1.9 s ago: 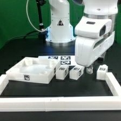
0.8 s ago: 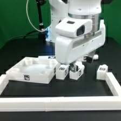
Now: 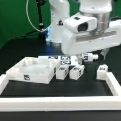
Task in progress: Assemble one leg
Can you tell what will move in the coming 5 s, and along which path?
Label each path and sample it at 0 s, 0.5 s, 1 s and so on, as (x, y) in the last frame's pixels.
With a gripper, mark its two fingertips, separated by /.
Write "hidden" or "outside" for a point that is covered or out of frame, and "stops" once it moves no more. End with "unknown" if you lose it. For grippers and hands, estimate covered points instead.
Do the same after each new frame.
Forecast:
white table leg with tags: (102, 72) (102, 72) (102, 72) (102, 72) (100, 69) (106, 62) (110, 63) stops
gripper: (84, 63)/(101, 59) (92, 63)/(110, 60) (93, 66)/(111, 66) (96, 71)/(111, 71) (96, 70)/(104, 70) (105, 59)/(112, 60) (107, 62)/(114, 62) (106, 62)/(116, 63) (90, 51)/(107, 52) (91, 52)/(108, 53) (76, 52)/(94, 52)

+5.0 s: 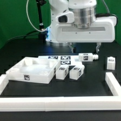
white table leg with tags: (77, 72) (77, 72) (77, 72) (77, 72) (82, 70) (88, 67) (95, 64) (96, 65) stops
gripper: (76, 52)/(94, 52) (70, 58)/(88, 59) (72, 65)/(90, 67) (73, 68)/(90, 70) (78, 69)/(85, 69) (92, 59)/(99, 60) (95, 59)/(101, 60) (93, 62)/(100, 62) (82, 55)/(97, 56) (72, 55)/(89, 56) (55, 66)/(72, 66)

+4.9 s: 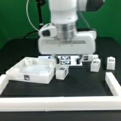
white table leg with tags: (62, 72) (62, 72) (62, 72) (62, 72) (62, 72) (62, 72) (62, 72) (62, 72) (65, 72) (67, 72) (70, 60)
gripper: (59, 63)/(76, 64) (54, 67)/(71, 68) (54, 67)/(71, 68) (56, 64)/(73, 64) (60, 64)/(77, 64) (59, 66)/(76, 66) (58, 67)/(75, 67) (58, 69)/(75, 69) (60, 69)/(74, 69) (63, 69)/(71, 69) (67, 57)/(73, 57)

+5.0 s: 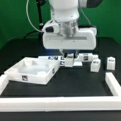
white table leg with tags: (70, 60) (72, 62) (74, 63) stops
gripper: (67, 57)/(73, 57) (70, 59)/(77, 59) (70, 61)/(77, 61) (61, 54)/(75, 53) (52, 52)/(68, 52) (35, 52)/(50, 52) (22, 54)/(38, 54) (9, 60)/(25, 61) (8, 64)/(24, 66) (10, 65)/(23, 65) (16, 65)/(17, 65)

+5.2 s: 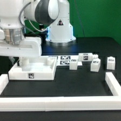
white square tabletop: (34, 68) (44, 64) (66, 74) (73, 78) (82, 83) (86, 87) stops
gripper: (16, 65)/(17, 65) (23, 60)/(25, 60) (46, 70)/(47, 70) (46, 71)/(48, 71) (58, 79)/(60, 79) (59, 83)/(61, 83) (56, 83)/(64, 84) (60, 66)/(79, 67) (61, 64)/(80, 64) (62, 58)/(81, 58) (61, 52)/(79, 52)

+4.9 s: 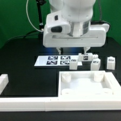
white table leg with tags: (74, 63) (74, 63) (74, 63) (74, 63) (74, 63) (74, 63) (73, 63) (73, 56) (73, 50) (82, 45) (89, 49)
gripper: (62, 53)/(80, 53) (62, 54)/(80, 56) (61, 53)/(79, 55) (65, 57)/(82, 59) (65, 58)/(81, 59) (66, 61)/(81, 63) (70, 62)/(79, 63) (69, 55)/(75, 55) (69, 52)/(77, 52) (79, 43)/(89, 43) (93, 43)/(103, 42)

